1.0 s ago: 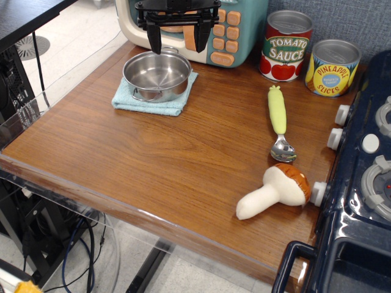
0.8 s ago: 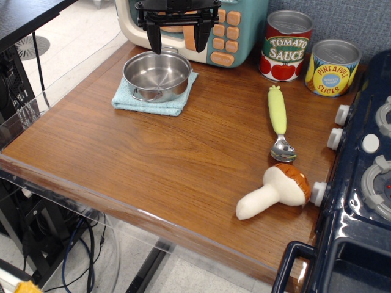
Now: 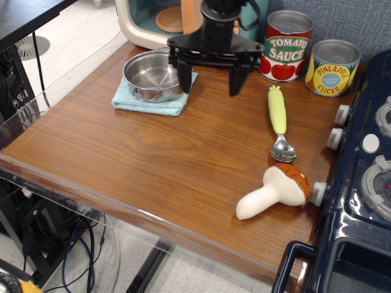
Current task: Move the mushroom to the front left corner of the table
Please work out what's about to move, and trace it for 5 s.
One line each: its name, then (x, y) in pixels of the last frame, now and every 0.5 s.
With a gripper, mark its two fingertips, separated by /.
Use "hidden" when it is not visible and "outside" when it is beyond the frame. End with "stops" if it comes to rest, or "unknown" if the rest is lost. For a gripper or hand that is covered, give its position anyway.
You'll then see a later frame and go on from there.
plush mushroom with brown cap: (276, 191) (278, 198) (282, 209) (281, 220) (281, 223) (239, 208) (169, 157) (117, 125) (89, 115) (85, 119) (81, 119)
black robot gripper: (186, 93)/(233, 95) (229, 140)/(279, 154) (254, 188)/(298, 215) (264, 212)/(303, 245) (272, 216)/(301, 243) (235, 198)/(262, 219) (162, 152)/(191, 162) (108, 124)/(136, 128) (78, 116)/(104, 119) (69, 124)/(110, 125) (65, 125)/(109, 126)

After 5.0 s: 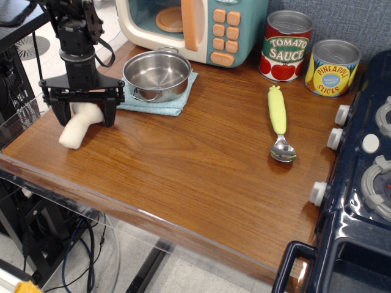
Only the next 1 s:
black robot gripper: (65, 125)/(109, 126) (58, 100)/(105, 99) (54, 82)/(103, 81)

